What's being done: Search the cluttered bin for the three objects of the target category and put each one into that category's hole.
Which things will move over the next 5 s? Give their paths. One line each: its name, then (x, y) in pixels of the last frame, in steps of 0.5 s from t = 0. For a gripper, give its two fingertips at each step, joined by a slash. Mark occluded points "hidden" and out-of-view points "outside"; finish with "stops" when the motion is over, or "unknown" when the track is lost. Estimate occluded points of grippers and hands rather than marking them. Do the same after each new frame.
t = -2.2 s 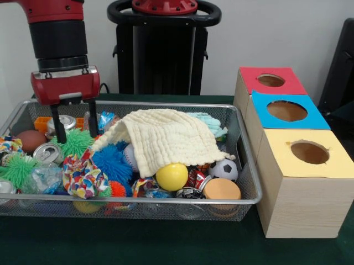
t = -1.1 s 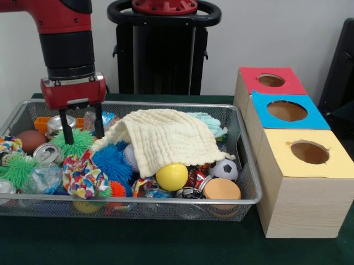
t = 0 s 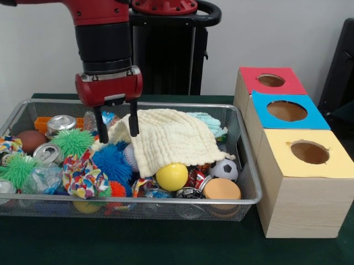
cream cloth: (165, 138) (165, 138) (165, 138) (165, 138) (164, 140) (163, 141) (161, 140) (157, 138) (139, 134) (122, 130) (120, 128)
mint green cloth: (203, 125) (203, 125) (203, 125) (203, 125) (203, 125) (203, 125) (202, 126) (201, 126) (191, 129) (178, 129) (179, 130)
blue spiky ball: (119, 156) (119, 156) (119, 156) (119, 156) (119, 156) (118, 156) (117, 157) (117, 162) (117, 165) stops
white baseball: (137, 157) (137, 157) (137, 157) (137, 157) (136, 157) (133, 155) (127, 152) (112, 142) (82, 148) (69, 153) (69, 153)
gripper: (130, 135)/(108, 141) (141, 139)/(120, 144) (165, 138)/(146, 144) (183, 144)/(165, 150) (181, 155)/(163, 161) (173, 160)/(155, 165) (172, 161)/(154, 166) (161, 153)/(143, 158) (129, 144)/(110, 147) (108, 142)/(88, 145) (104, 132)/(85, 135)

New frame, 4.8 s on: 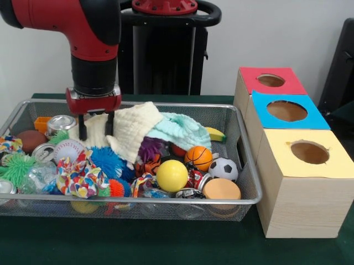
cream cloth: (119, 129) (121, 127) (127, 129) (131, 130) (131, 130) (131, 130) (130, 130) (130, 131) (128, 130) (128, 128) (125, 121)
purple spiky ball: (149, 149) (150, 150) (154, 153) (157, 155) (157, 155) (157, 155) (156, 155) (155, 156) (154, 155) (152, 152) (148, 141)
gripper: (105, 136)/(86, 139) (107, 124)/(88, 127) (127, 111)/(108, 114) (145, 107)/(125, 110) (150, 108)/(129, 111) (155, 130)/(133, 134) (160, 152)/(138, 156) (166, 162)/(145, 166) (162, 161)/(144, 165) (160, 160)/(142, 163) (156, 142)/(138, 145)

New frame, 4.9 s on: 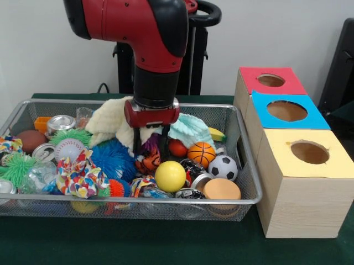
cream cloth: (126, 123) (121, 116) (119, 111) stops
mint green cloth: (185, 131) (179, 122) (174, 118) (171, 120) (170, 121) (172, 123) stops
purple spiky ball: (150, 145) (139, 125) (129, 119) (123, 124) (122, 128) (122, 131) stops
gripper: (157, 146)/(139, 149) (145, 117)/(127, 119) (128, 118)/(109, 120) (117, 133)/(96, 134) (115, 139)/(94, 141) (125, 146)/(103, 149) (146, 149)/(124, 154) (163, 153)/(142, 158) (187, 155)/(168, 161) (184, 154)/(167, 160) (169, 150)/(152, 156)

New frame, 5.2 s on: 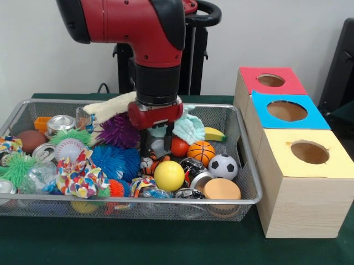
orange tiger plush toy: (154, 165) (154, 165) (154, 165) (153, 165) (153, 166) (154, 167) (154, 167) (154, 167) (156, 167) (158, 165) (164, 157)
gripper: (165, 150)/(149, 155) (153, 150)/(136, 155) (152, 156)/(136, 161) (150, 158)/(133, 163) (151, 160)/(134, 164) (154, 162)/(137, 167) (158, 164)/(141, 170) (159, 166)/(145, 171) (155, 169)/(152, 170) (155, 168)/(152, 169) (160, 158)/(156, 159)

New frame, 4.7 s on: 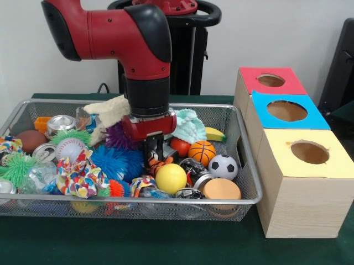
orange tiger plush toy: (159, 164) (167, 152) (177, 139) (191, 123) (214, 96) (232, 76) (230, 68) (224, 66) (219, 66) (222, 66) (234, 63)
cream cloth: (119, 113) (120, 111) (121, 111) (123, 112) (125, 121) stops
purple spiky ball: (123, 137) (125, 135) (125, 134) (128, 136) (141, 154) stops
blue spiky ball: (126, 163) (128, 162) (131, 161) (145, 158) (190, 130) (198, 114) (204, 115) (201, 111) (193, 107) (199, 107) (211, 103)
gripper: (155, 165)/(152, 166) (163, 151)/(160, 152) (171, 137)/(168, 138) (185, 120)/(182, 120) (207, 95)/(204, 95) (227, 71)/(224, 71) (224, 64)/(221, 65) (219, 62)/(215, 62) (211, 62)/(207, 63) (216, 63)/(213, 63) (230, 59)/(227, 60)

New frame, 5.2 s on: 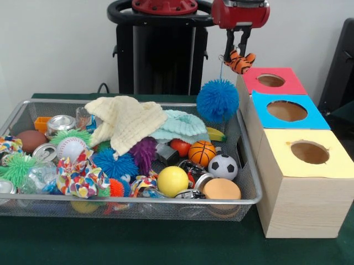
orange tiger plush toy: (240, 62) (252, 59) (263, 58) (260, 68) (259, 81) (266, 84) (270, 83) (265, 78) (265, 78) (268, 78) (273, 77)
blue spiky ball: (217, 100) (228, 98) (227, 94) (229, 104) (230, 112) (229, 110) (230, 109) (225, 103) stops
gripper: (234, 58)/(231, 58) (246, 55)/(243, 55) (257, 54)/(254, 54) (254, 63)/(251, 63) (253, 76)/(250, 76) (258, 81)/(255, 81) (265, 80)/(262, 80) (260, 75)/(257, 75) (259, 76)/(256, 75) (261, 76)/(259, 75) (270, 75)/(267, 75)

